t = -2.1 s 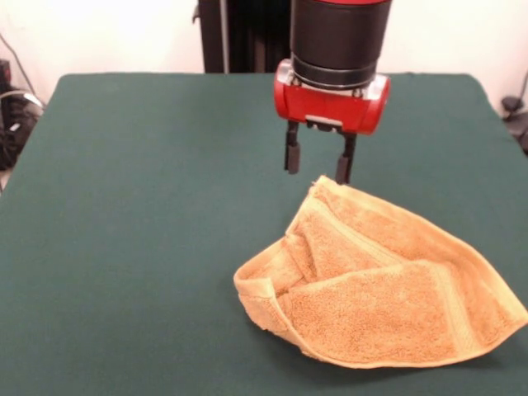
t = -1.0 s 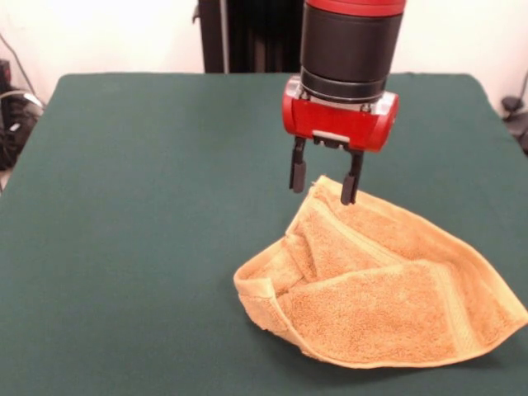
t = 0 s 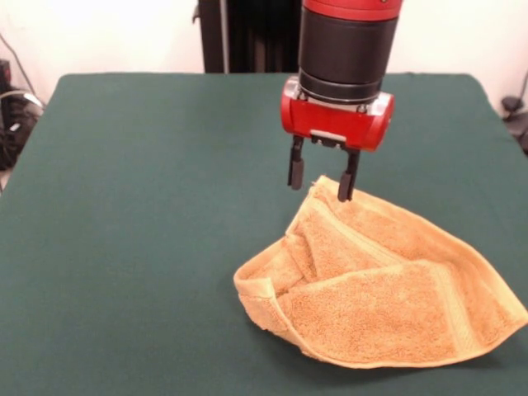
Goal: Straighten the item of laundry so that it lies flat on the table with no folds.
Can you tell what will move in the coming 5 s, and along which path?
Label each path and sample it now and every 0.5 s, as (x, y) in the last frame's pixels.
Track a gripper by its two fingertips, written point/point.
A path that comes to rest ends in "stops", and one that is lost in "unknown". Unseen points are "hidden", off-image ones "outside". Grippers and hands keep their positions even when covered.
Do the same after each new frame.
gripper: (337, 198)/(301, 188) (332, 207)/(298, 196) (325, 221)/(295, 211) (323, 225)/(293, 215) (322, 221)/(292, 211) (332, 208)/(300, 198) (336, 209)/(303, 198) (328, 210)/(297, 199) (330, 200)/(301, 189) (331, 194)/(302, 183) (333, 198)/(304, 186)

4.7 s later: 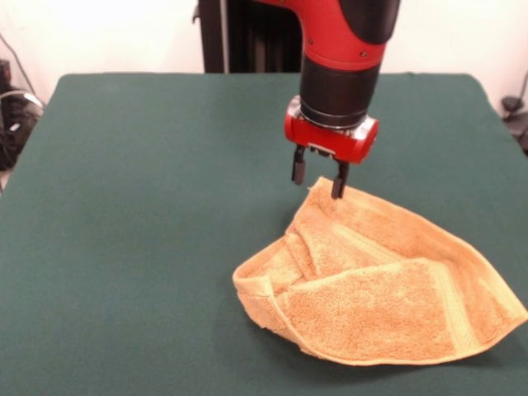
gripper: (330, 196)/(302, 184) (337, 199)/(308, 187) (355, 200)/(326, 189) (356, 206)/(326, 194) (355, 206)/(326, 194) (355, 206)/(326, 194) (352, 206)/(323, 194) (328, 206)/(300, 193) (316, 206)/(288, 193) (309, 222)/(282, 209) (310, 225)/(300, 221)

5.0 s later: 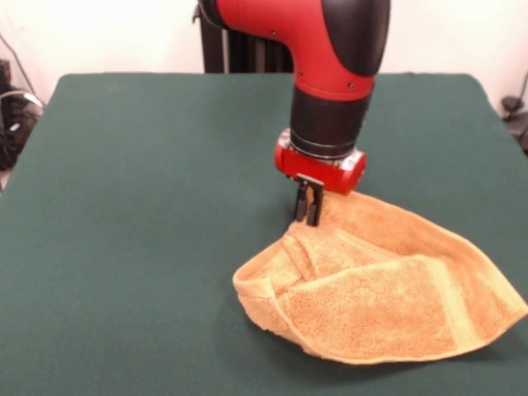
orange towel: (378, 281) (378, 282) (378, 282) (378, 281) (378, 281) (379, 281) (380, 278) (382, 269) stops
gripper: (310, 225)/(300, 221) (304, 224)/(304, 224) (307, 222)/(307, 222) (307, 220)/(307, 220) (310, 216)/(310, 216) (331, 211)/(331, 211) (345, 205)/(345, 205) (371, 197)/(371, 197) (367, 197)/(367, 197) (361, 198)/(361, 198) (366, 204)/(341, 191)

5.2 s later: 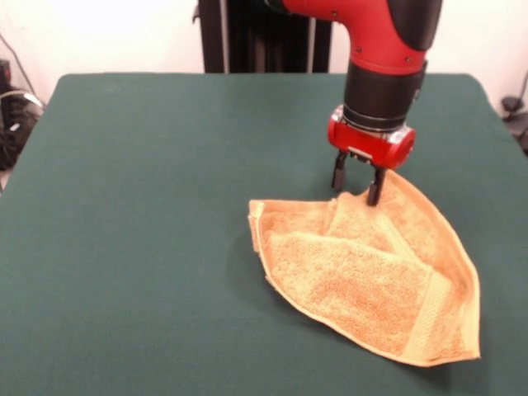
gripper: (366, 203)/(341, 191) (366, 202)/(341, 189) (373, 187)/(347, 174) (375, 186)/(349, 173) (376, 187)/(350, 174) (376, 188)/(349, 175) (375, 187)/(348, 175) (377, 184)/(350, 171) (381, 179)/(354, 166) stops

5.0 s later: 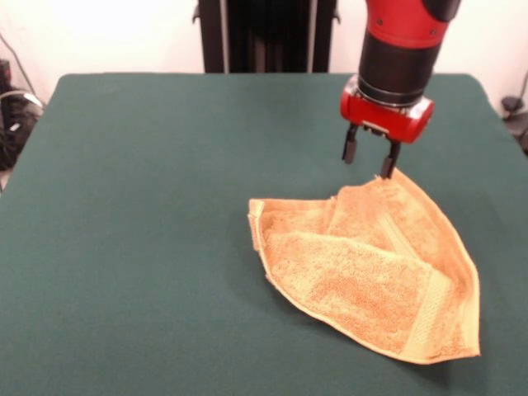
gripper: (380, 175)/(352, 163) (380, 169)/(352, 156) (368, 171)/(340, 158) (317, 187)/(290, 173) (290, 200)/(263, 186) (290, 217)/(262, 203) (290, 243)/(262, 228) (298, 245)/(271, 231) (318, 223)/(288, 210) (320, 216)/(289, 203) (306, 221)/(277, 207)

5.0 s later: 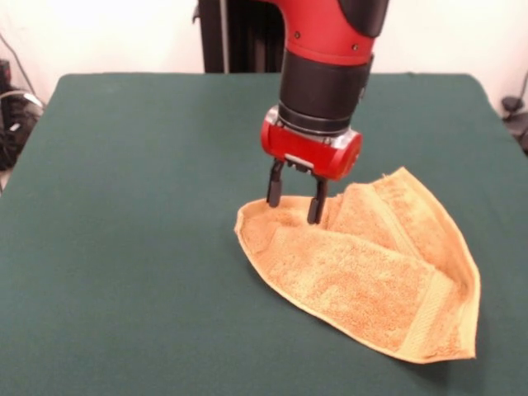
orange towel: (377, 266) (377, 266) (377, 266) (377, 266) (377, 267) (377, 267) (375, 269) (375, 269) (372, 268) (327, 245) (285, 231)
gripper: (306, 220)/(277, 206) (309, 216)/(281, 203) (328, 200)/(301, 187) (326, 201)/(300, 188) (316, 210)/(291, 196) (316, 211)/(291, 197) (305, 212)/(305, 212) (305, 213)/(305, 213) (300, 212)/(300, 212) (240, 208)/(240, 208) (196, 181)/(196, 181)

